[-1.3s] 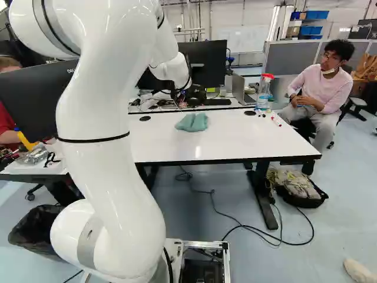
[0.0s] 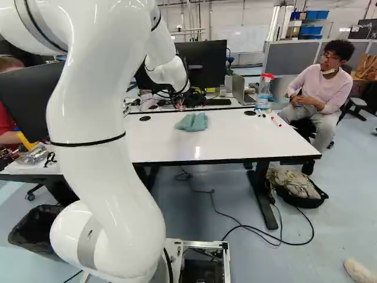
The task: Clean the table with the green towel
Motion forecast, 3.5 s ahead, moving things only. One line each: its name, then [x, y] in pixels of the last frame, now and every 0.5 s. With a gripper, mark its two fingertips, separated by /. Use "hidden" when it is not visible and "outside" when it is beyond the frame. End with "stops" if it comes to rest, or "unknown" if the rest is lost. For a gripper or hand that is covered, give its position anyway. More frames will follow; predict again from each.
robot's right gripper: [184, 106]/[204, 107] [181, 109]/[202, 109] [177, 113]/[199, 114] [171, 120]/[195, 120] [167, 127]/[191, 127] [163, 132]/[188, 132] [161, 135]/[187, 135] [161, 136]/[187, 136]

